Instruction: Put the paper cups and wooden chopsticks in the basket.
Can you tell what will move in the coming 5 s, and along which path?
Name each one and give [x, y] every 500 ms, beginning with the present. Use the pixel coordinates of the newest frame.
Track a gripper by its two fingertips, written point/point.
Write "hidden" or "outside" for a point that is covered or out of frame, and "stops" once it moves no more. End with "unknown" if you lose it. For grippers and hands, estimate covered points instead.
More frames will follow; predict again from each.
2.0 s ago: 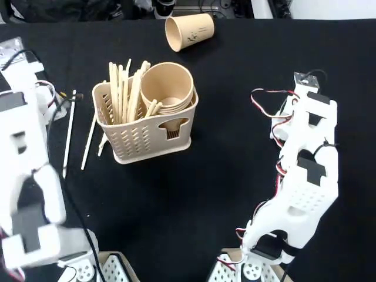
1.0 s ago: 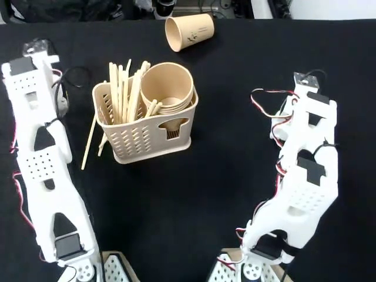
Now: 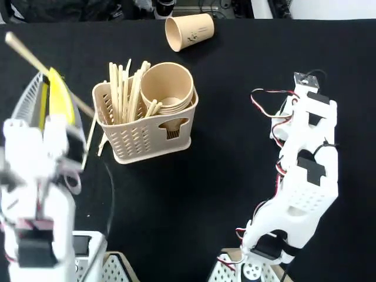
beige plastic basket: [146, 119] [146, 119] [146, 119] [146, 119] [150, 119] [159, 120] [167, 120] stops
stack of paper cups: [167, 96] [167, 96] [167, 96] [167, 96] [173, 96] [181, 95] [189, 94] stops
wooden chopstick: [52, 76] [89, 79] [110, 101] [112, 101] [128, 102] [135, 103] [142, 102] stops
wooden chopstick: [111, 115] [111, 115] [111, 115] [111, 115] [111, 115] [111, 115] [111, 115] hidden hidden hidden [70, 73]
left gripper: [44, 72]/[51, 69] [83, 71]/[91, 70] [86, 73]/[106, 73] [74, 98]/[93, 94] [89, 108]/[106, 106] [97, 111]/[115, 110] [97, 110]/[116, 108] [100, 105]/[109, 105] [101, 99]/[105, 99] [87, 86]/[91, 86] [69, 72]/[74, 71]

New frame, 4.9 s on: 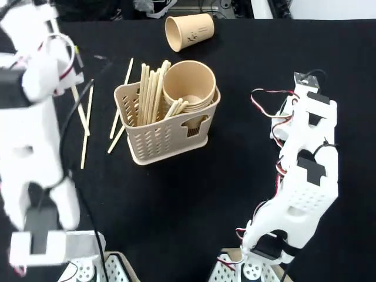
wooden chopstick: [69, 75] [74, 63] [93, 72] [123, 96] [129, 101] stops
wooden chopstick: [88, 125] hidden hidden [88, 125] hidden hidden hidden hidden [90, 125] [87, 124] [79, 114]
left gripper: [68, 73]/[72, 72] [77, 68]/[83, 67] [78, 65]/[89, 63] [74, 64]/[93, 60] [75, 76]/[94, 72] [78, 92]/[94, 89] [80, 102]/[94, 100] [83, 105]/[92, 104] [86, 108]/[91, 107] [83, 104]/[88, 104] [73, 90]/[77, 90]

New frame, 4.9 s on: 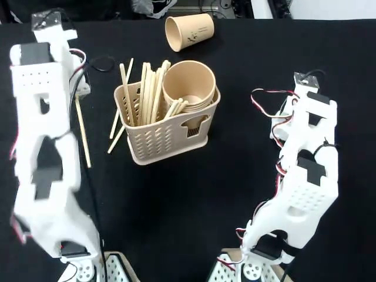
beige plastic basket: [167, 120] [167, 120] [167, 120] [167, 120] [167, 120] [167, 120] [169, 119] [173, 118] [178, 117] stops
stack of paper cups: [189, 94] [189, 94] [189, 94] [189, 94] [189, 94] [189, 94] [191, 94] [197, 93] [202, 92] stops
wooden chopstick: [142, 102] [142, 102] [142, 102] [142, 102] [143, 102] [143, 102] [145, 101] [151, 100] [156, 99] stops
wooden chopstick: [129, 101] [129, 101] [129, 101] [129, 101] [130, 101] [135, 101] [139, 100] [142, 99] [145, 98] stops
wooden chopstick: [81, 121] [70, 84] [72, 88] [106, 99] [147, 107] [156, 108] [158, 108] [164, 107] [169, 106] stops
wooden chopstick: [122, 98] [122, 98] [122, 98] [122, 98] [122, 98] [122, 98] [122, 98] [122, 98] [122, 98] hidden [66, 86]
left gripper: [74, 92]/[78, 92] [66, 82]/[73, 81] [70, 88]/[78, 86] [89, 83]/[105, 80] [88, 81]/[107, 77] [95, 94]/[113, 91] [103, 104]/[120, 102] [109, 104]/[123, 102] [115, 103]/[126, 103] [104, 98]/[110, 98] [80, 96]/[84, 96]

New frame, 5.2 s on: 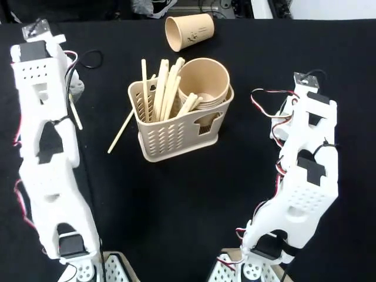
beige plastic basket: [179, 117] [179, 117] [179, 117] [179, 117] [180, 117] [181, 119] [182, 120] [182, 120] [183, 120] [188, 120] [195, 119]
stack of paper cups: [203, 92] [203, 92] [203, 92] [203, 92] [203, 92] [206, 98] [207, 100] [207, 100] [207, 100] [214, 101] [222, 101]
wooden chopstick: [157, 99] [157, 99] [157, 99] [157, 99] [157, 99] [162, 101] [164, 102] [165, 102] [166, 102] [172, 102] [179, 102]
wooden chopstick: [170, 106] [170, 106] [170, 106] [170, 106] [170, 106] [172, 111] [172, 113] [173, 113] [173, 113] [179, 113] [186, 113]
wooden chopstick: [66, 86] [66, 62] [56, 70] [86, 66] [103, 62] [147, 82] [156, 87] stops
left gripper: [68, 97]/[72, 96] [76, 84]/[83, 84] [85, 94]/[93, 93] [108, 93]/[114, 93] [120, 91]/[126, 91] [137, 96]/[144, 97] [133, 92]/[143, 93] [124, 85]/[137, 86] [115, 78]/[132, 79] [127, 81]/[144, 84] [144, 86]/[161, 91]

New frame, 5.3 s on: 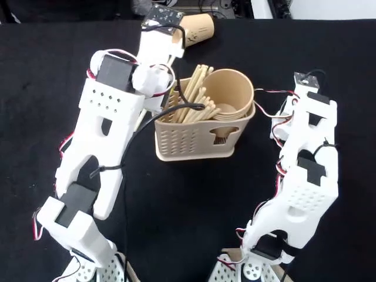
wooden chopstick: [156, 90] [160, 88] [159, 56] [141, 54] [142, 54] [154, 58] [184, 103] [192, 114] stops
left gripper: [154, 90]/[172, 96] [157, 88]/[168, 92] [149, 69]/[156, 71] [142, 74]/[150, 76] [144, 72]/[152, 73] [153, 71]/[159, 72] [153, 78]/[171, 84] [99, 76]/[118, 77] [105, 107]/[125, 108] [116, 124]/[132, 126] [115, 125]/[125, 127]

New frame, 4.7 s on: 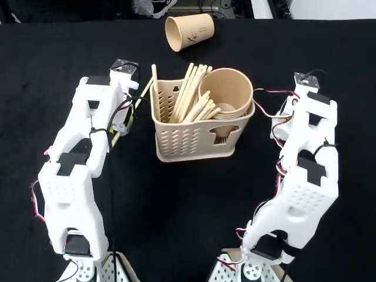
wooden chopstick: [132, 114] [124, 114] [124, 114] [124, 114] [124, 114] [125, 114] [124, 110] [104, 94] [76, 68] [104, 63] [161, 69]
left gripper: [116, 125]/[130, 126] [115, 125]/[122, 127] [112, 119]/[130, 122] [114, 120]/[127, 122] [115, 120]/[129, 122] [117, 121]/[133, 123] [119, 118]/[123, 119] [100, 108]/[105, 109] [84, 92]/[90, 90] [114, 86]/[121, 85] [163, 88]/[170, 89]

